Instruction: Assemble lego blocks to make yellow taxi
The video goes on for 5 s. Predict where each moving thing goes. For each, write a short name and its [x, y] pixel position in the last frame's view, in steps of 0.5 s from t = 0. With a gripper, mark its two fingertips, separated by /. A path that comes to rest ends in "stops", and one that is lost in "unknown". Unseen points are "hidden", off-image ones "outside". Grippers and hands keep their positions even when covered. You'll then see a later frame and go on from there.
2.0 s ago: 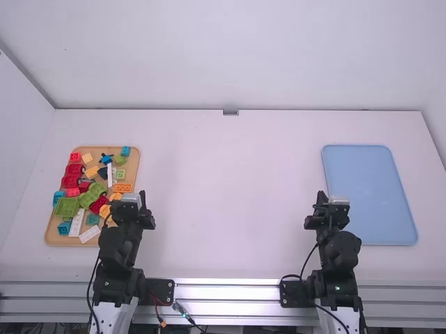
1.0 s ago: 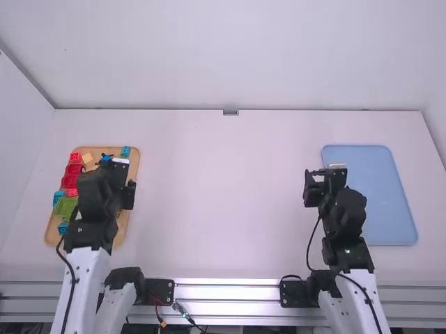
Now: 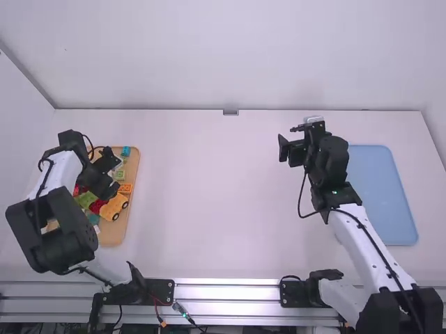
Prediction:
yellow wheeled car base: [114, 207] [114, 207] [114, 207] [114, 207] [113, 206] [111, 205] [123, 184] [203, 190] [222, 207] [220, 210] [218, 212]
robot's left gripper: [93, 180]/[114, 195] [102, 185]/[121, 200] [108, 193]/[127, 206] [112, 195]/[128, 207] [114, 196]/[126, 206] [114, 198]/[125, 205] [122, 175]/[134, 184] [206, 180]/[208, 195] [230, 201]/[229, 216] [228, 199]/[228, 220] [224, 190]/[223, 216]
robot's right gripper: [279, 136]/[309, 129] [275, 135]/[305, 128] [275, 134]/[305, 126] [275, 134]/[306, 126] [275, 133]/[306, 126] [273, 133]/[304, 125] [273, 134]/[304, 127] [275, 137]/[306, 130] [290, 137]/[321, 133] stops

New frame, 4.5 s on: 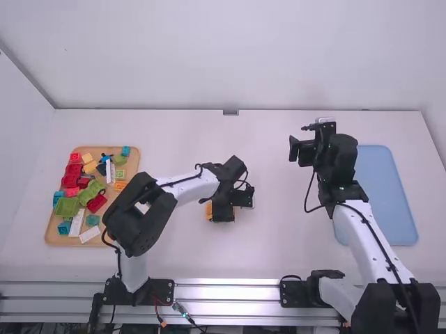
yellow curved brick: [87, 158] [87, 158] hidden [87, 158] [87, 158] [87, 158] [87, 158] [88, 158] [87, 158] [89, 136] hidden
robot's left gripper: [228, 199]/[228, 220] [224, 190]/[223, 216] [162, 139]/[175, 163] [75, 141]/[105, 134] [65, 146]/[91, 133] [74, 157]/[93, 147] [80, 160]/[96, 153] [85, 160]/[95, 156] [87, 161]/[94, 158] [82, 139]/[90, 135] [142, 133]/[150, 135]
robot's right gripper: [290, 137]/[322, 133] [289, 136]/[320, 131] [287, 137]/[317, 131] [287, 135]/[317, 131] [287, 135]/[317, 131] [287, 136]/[317, 132] [286, 136]/[316, 133] [283, 136]/[313, 133] [283, 136]/[313, 133] stops

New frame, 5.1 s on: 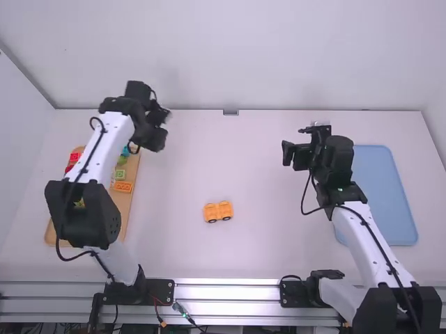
robot's left gripper: [156, 145]/[164, 148] [190, 189]/[193, 196] [181, 196]/[188, 198] [182, 205]/[187, 199] [187, 216]/[188, 208] [188, 221]/[197, 198] [179, 180]/[206, 170] [196, 157]/[201, 183] [186, 172]/[182, 200] [191, 186]/[189, 213] [192, 196]/[190, 216]
robot's right gripper: [283, 142]/[312, 139] [282, 147]/[313, 142] [282, 139]/[313, 133] [280, 138]/[310, 132] [280, 138]/[310, 133] [279, 139]/[310, 133] [279, 139]/[310, 133] [275, 145]/[304, 136] [256, 172]/[274, 148] [235, 199]/[240, 172] [233, 202]/[237, 175]

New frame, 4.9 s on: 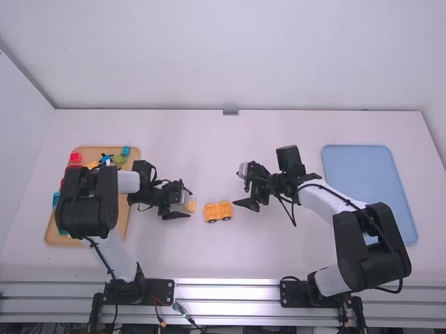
yellow curved brick: [189, 206] [189, 206] [190, 206] [191, 200] [200, 200] [210, 203] [208, 207] [209, 208] [210, 207] [212, 204] [214, 201]
robot's left gripper: [192, 195]/[190, 216] [191, 201]/[190, 213] [192, 203]/[191, 211] [194, 196]/[193, 205] [202, 196]/[202, 205] [211, 200]/[212, 209] [209, 204]/[210, 212] [210, 205]/[211, 213] [211, 203]/[212, 211] [214, 196]/[215, 204] [216, 195]/[215, 203]
robot's right gripper: [233, 202]/[237, 175] [233, 202]/[236, 175] [233, 203]/[236, 175] [227, 218]/[224, 190] [225, 226]/[221, 200] [221, 225]/[218, 198] [220, 223]/[219, 200] [221, 221]/[220, 201] [221, 216]/[221, 201] [226, 210]/[227, 196] [226, 210]/[227, 195]

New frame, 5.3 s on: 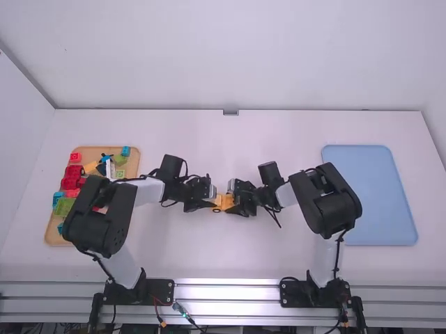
robot's left gripper: [216, 197]/[216, 205] [219, 196]/[219, 204] [218, 194]/[218, 208] [218, 189]/[218, 207] [219, 195]/[219, 195] [220, 202]/[220, 202] [219, 202]/[219, 202] [218, 182]/[218, 184] [203, 138]/[215, 166] [157, 135]/[186, 145] [58, 137]/[92, 133]
robot's right gripper: [226, 210]/[227, 196] [226, 210]/[227, 195] [226, 210]/[227, 196] [226, 210]/[227, 196] [226, 210]/[227, 196] [226, 211]/[227, 196] [226, 210]/[227, 195] [226, 209]/[227, 195] [226, 214]/[229, 190] [240, 205]/[248, 178] [244, 197]/[253, 169]

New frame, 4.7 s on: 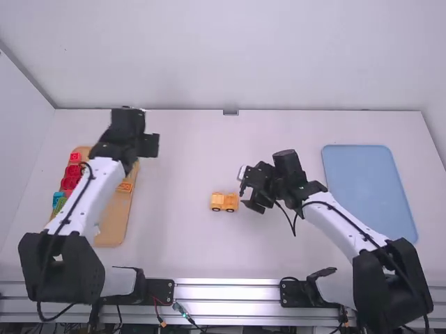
yellow studded brick: hidden hidden [90, 167] [90, 167] hidden hidden hidden hidden hidden [127, 129] [177, 138]
robot's left gripper: [118, 138]/[149, 141] [52, 133]/[85, 133] [80, 150]/[94, 163] [81, 160]/[90, 172] [86, 164]/[93, 174] [85, 165]/[92, 174] [86, 167]/[91, 174] [86, 169]/[90, 174] [95, 149]/[99, 153] [127, 130]/[130, 136] [179, 141]/[181, 148]
robot's right gripper: [242, 200]/[250, 172] [245, 197]/[254, 169] [243, 197]/[255, 170] [242, 194]/[255, 169] [241, 194]/[255, 169] [241, 194]/[255, 169] [241, 194]/[255, 169] [241, 194]/[255, 169] [234, 179]/[250, 153] [230, 167]/[244, 144] [226, 166]/[239, 141]

